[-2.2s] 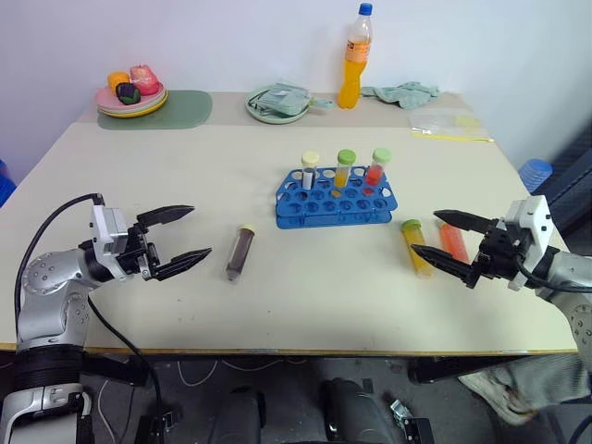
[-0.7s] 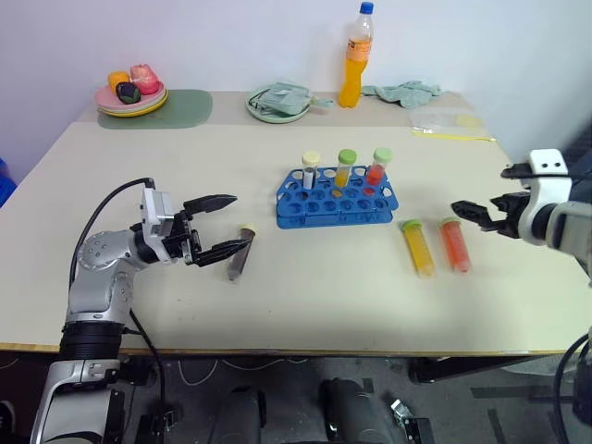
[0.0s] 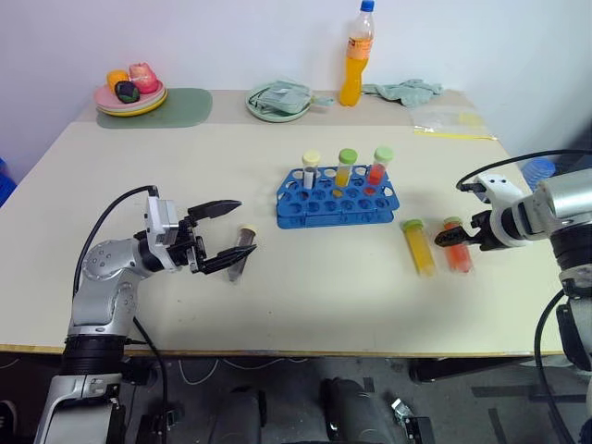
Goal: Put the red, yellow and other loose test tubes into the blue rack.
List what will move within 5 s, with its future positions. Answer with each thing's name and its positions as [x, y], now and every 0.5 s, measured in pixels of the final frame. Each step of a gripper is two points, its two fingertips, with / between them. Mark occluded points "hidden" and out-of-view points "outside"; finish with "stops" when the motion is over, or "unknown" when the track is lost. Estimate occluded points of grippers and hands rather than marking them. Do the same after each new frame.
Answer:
red test tube with light green cap: [457, 245] [455, 244] [453, 231] [421, 190] [382, 164] [381, 175] [377, 177] [380, 178] [376, 189] stops
yellow test tube with green cap: [420, 248] [416, 247] [414, 247] [412, 246] [410, 246] [408, 246] hidden [410, 246] hidden hidden [411, 246]
left gripper: [241, 203]/[257, 246] [242, 204]/[258, 248] [243, 203]/[260, 247] [245, 195]/[264, 238] [244, 186]/[262, 228] [238, 189]/[256, 230] [227, 198]/[244, 239] [218, 205]/[234, 245] [216, 206]/[231, 246] [224, 203]/[241, 244] [235, 197]/[253, 239]
right gripper: [440, 237]/[435, 241] [449, 232]/[443, 243] [450, 222]/[442, 234] [423, 188]/[410, 193] [392, 161]/[370, 164] [391, 172]/[370, 175] [387, 173]/[368, 177] [389, 174]/[370, 177] [390, 177]/[361, 182] [415, 188]/[380, 197] [423, 210]/[398, 219]

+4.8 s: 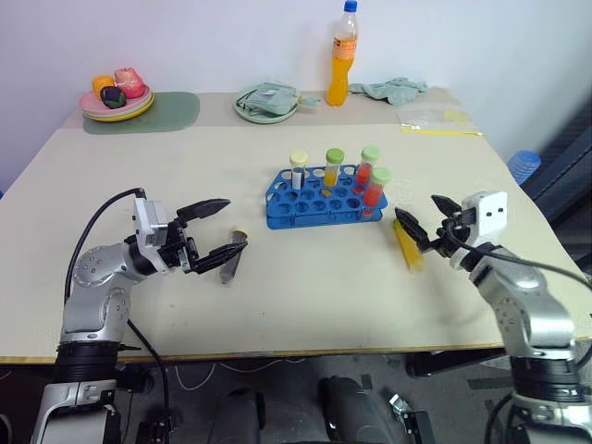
yellow test tube with green cap: [408, 245] [415, 246] [415, 246] [415, 247] [414, 248] [360, 192] [340, 164] [338, 172] [339, 179] [344, 195] [343, 196]
left gripper: [230, 201]/[248, 243] [242, 191]/[261, 233] [248, 191]/[269, 229] [244, 196]/[265, 235] [240, 201]/[260, 241] [237, 201]/[257, 240] [236, 199]/[256, 238] [235, 195]/[254, 235] [234, 192]/[253, 233] [233, 195]/[251, 234] [231, 198]/[250, 236]
right gripper: [432, 195]/[395, 208] [409, 232]/[402, 236] [401, 241]/[393, 247] [405, 237]/[398, 248] [410, 234]/[403, 250] [366, 182]/[349, 192] [352, 157]/[331, 162] [349, 165]/[329, 170] [349, 175]/[328, 179] [363, 173]/[330, 191] [384, 192]/[362, 225]

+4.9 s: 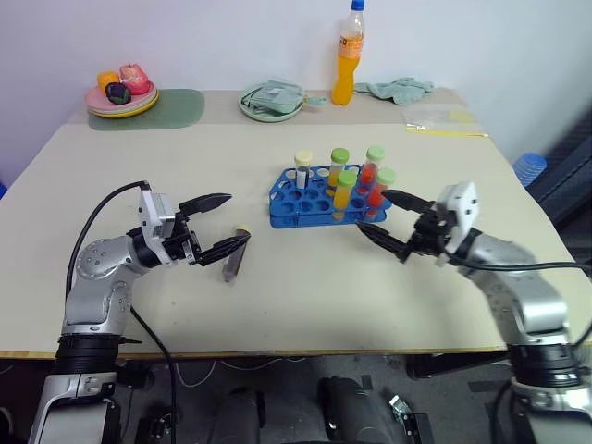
dark brown test tube with cream cap: [235, 254] [239, 254] [240, 253] [240, 253] [242, 253] [240, 253] [241, 257] [233, 255] [258, 182] [294, 168] [308, 178]
left gripper: [232, 196]/[251, 235] [224, 205]/[246, 242] [236, 218]/[245, 227] [246, 229]/[253, 235] [248, 237]/[257, 247] [245, 239]/[264, 251] [246, 248]/[254, 255] [239, 247]/[245, 254] [259, 173]/[268, 186] [291, 155]/[304, 170] [307, 165]/[320, 179]
right gripper: [381, 192]/[356, 223] [394, 189]/[383, 234] [384, 194]/[372, 240] [374, 197]/[362, 242] [374, 196]/[362, 241] [375, 195]/[361, 240] [376, 195]/[362, 239] [377, 196]/[362, 240] [381, 197]/[366, 241] [392, 195]/[376, 237] [409, 199]/[390, 239]

